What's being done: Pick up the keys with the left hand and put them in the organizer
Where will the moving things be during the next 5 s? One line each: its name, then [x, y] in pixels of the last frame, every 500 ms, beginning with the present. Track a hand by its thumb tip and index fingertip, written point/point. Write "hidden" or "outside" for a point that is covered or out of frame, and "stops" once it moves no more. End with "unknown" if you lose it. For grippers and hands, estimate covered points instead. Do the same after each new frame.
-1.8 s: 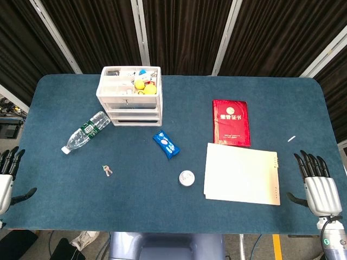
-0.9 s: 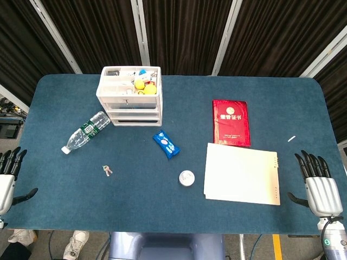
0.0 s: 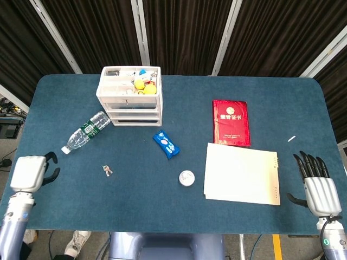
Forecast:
small bunch of metal keys: [107, 171] [107, 171] [107, 171] [107, 171] [107, 171] [107, 171] [107, 171] [107, 170] [109, 165] [115, 147] [117, 128]
left robot hand: [59, 169]/[56, 162] [77, 168]/[76, 161] [92, 166]/[91, 161] [100, 166]/[99, 162] [103, 166]/[102, 164] [104, 167]/[103, 165] [104, 167]/[103, 165] [105, 166]/[104, 165] [107, 161]/[105, 160] [114, 144]/[113, 142] [118, 125]/[117, 123]

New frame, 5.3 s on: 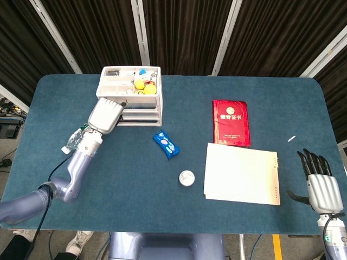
small bunch of metal keys: [121, 118] [131, 114] [131, 113] [130, 111] [129, 111] [129, 110] stops
left robot hand: [121, 115]/[121, 112] [133, 111]/[132, 107] [132, 110]/[133, 106] [131, 109]/[132, 104] [131, 108]/[133, 102] [130, 107]/[132, 101] [126, 107]/[130, 99] [128, 107]/[131, 98] [128, 106]/[131, 97] [128, 105]/[130, 95] [128, 105]/[131, 93]

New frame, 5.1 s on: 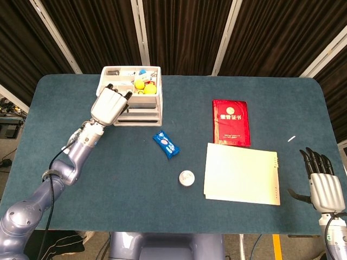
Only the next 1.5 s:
left robot hand: [128, 105]/[131, 93] [129, 103]/[132, 91] [128, 103]/[130, 88] [128, 102]/[128, 87]

